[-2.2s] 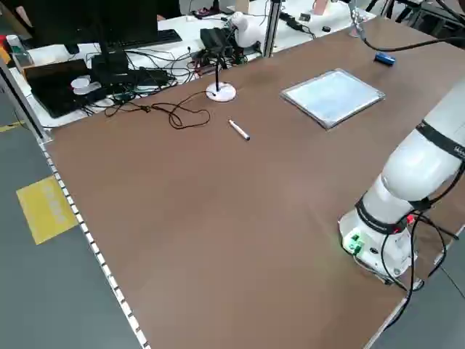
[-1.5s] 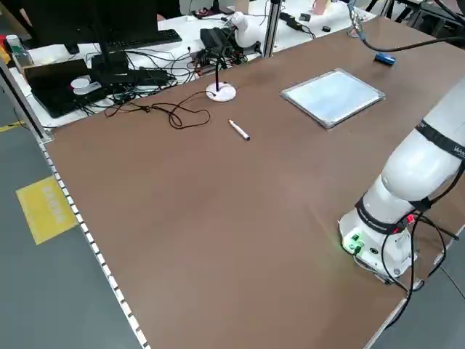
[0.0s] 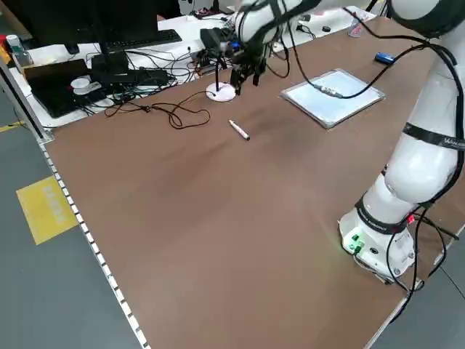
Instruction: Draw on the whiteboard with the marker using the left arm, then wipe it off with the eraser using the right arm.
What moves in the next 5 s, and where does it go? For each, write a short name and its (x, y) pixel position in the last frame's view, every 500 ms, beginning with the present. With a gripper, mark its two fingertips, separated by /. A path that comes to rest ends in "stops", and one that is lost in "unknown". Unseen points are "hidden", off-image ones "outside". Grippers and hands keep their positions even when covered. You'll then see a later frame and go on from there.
white marker: (239, 129) (239, 129) (239, 129) (239, 129) (239, 129) (239, 129) (239, 129) (239, 128) (238, 127) (251, 109) (268, 86)
left gripper: (238, 95)/(256, 85) (237, 116)/(253, 106) (236, 128)/(251, 119) (235, 133)/(249, 125) (236, 135)/(248, 129) (237, 136)/(248, 130) (239, 136)/(248, 132) (240, 135)/(247, 131) (241, 134)/(246, 131) (255, 115)/(260, 112) (273, 91)/(277, 88)

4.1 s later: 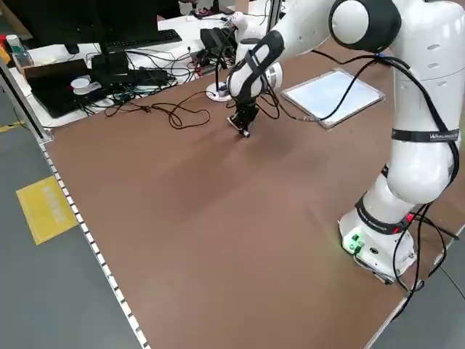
white marker: (238, 127) (255, 104) (271, 82) (288, 59) (298, 50) (304, 44) hidden hidden hidden hidden hidden
left gripper: (241, 134)/(246, 131) (259, 110)/(263, 107) (277, 86)/(280, 83) (294, 62)/(297, 59) (305, 51)/(308, 48) (317, 43)/(319, 39) (329, 38)/(330, 34) (340, 36)/(340, 32) (350, 44)/(350, 40) (353, 51)/(353, 48) (354, 59)/(354, 56)

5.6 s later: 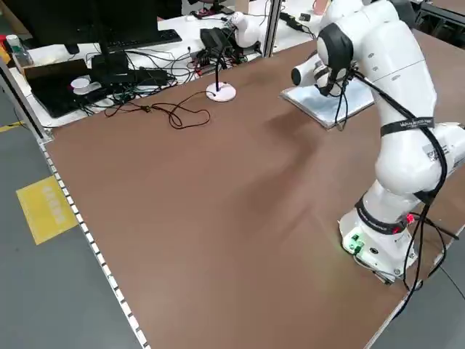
left gripper: (356, 69)/(356, 65) (357, 71)/(357, 67) (359, 73)/(359, 69) (360, 76)/(360, 72) (357, 77)/(357, 73) (355, 79)/(355, 75) (352, 80)/(352, 76) (351, 81)/(351, 77) (348, 79)/(348, 75) (344, 76)/(344, 73) (338, 67)/(338, 64)

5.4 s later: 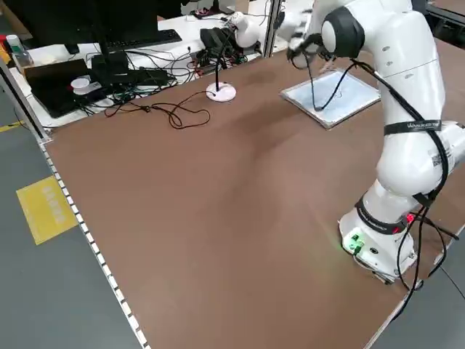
white marker: (328, 64) (311, 62) (294, 63) (277, 70) (262, 81) (256, 96) (258, 109) (261, 122) (261, 128) (259, 130) (257, 132)
left gripper: (333, 60)/(333, 57) (317, 62)/(318, 58) (300, 65)/(302, 61) (283, 73)/(285, 69) (266, 84)/(269, 80) (260, 100)/(264, 97) (261, 115)/(266, 111) (264, 128)/(269, 124) (263, 134)/(269, 131) (261, 136)/(269, 132) (258, 136)/(269, 131)

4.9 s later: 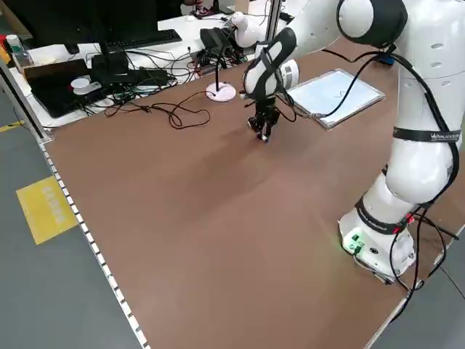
blue eraser: (385, 59) (385, 59) (385, 59) (382, 57) (379, 55) (374, 54) (363, 54) (355, 57) (355, 71) (355, 84) (354, 88)
left gripper: (259, 138)/(269, 134) (253, 127)/(268, 122) (247, 116)/(266, 109) (253, 87)/(273, 80) (261, 53)/(282, 47) (268, 25)/(290, 21) (273, 23)/(295, 19) (277, 21)/(299, 18) (276, 22)/(298, 18) stops
right gripper: outside outside outside outside outside (372, 52)/(377, 50) (362, 53)/(367, 50) (353, 56)/(359, 53) (352, 69)/(358, 66) (352, 82)/(358, 79) (350, 86)/(356, 83)

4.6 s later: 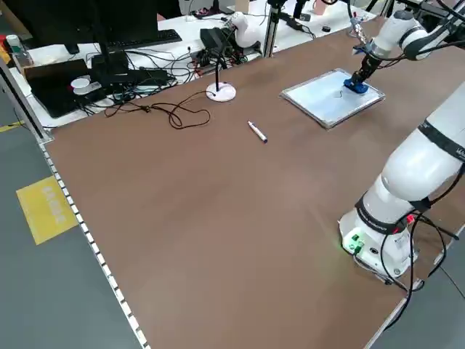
blue eraser: (355, 87) (353, 88) (347, 91) (341, 93) (335, 95) (338, 91) (347, 82) (353, 79) (353, 86) (345, 91) (336, 95)
right gripper: (352, 85)/(357, 82) (349, 87)/(355, 84) (344, 89)/(349, 87) (337, 92)/(343, 89) (331, 94)/(337, 91) (335, 89)/(340, 86) (345, 80)/(351, 77) (350, 78)/(356, 75) (349, 85)/(355, 82) (342, 89)/(348, 87) (333, 93)/(339, 90)

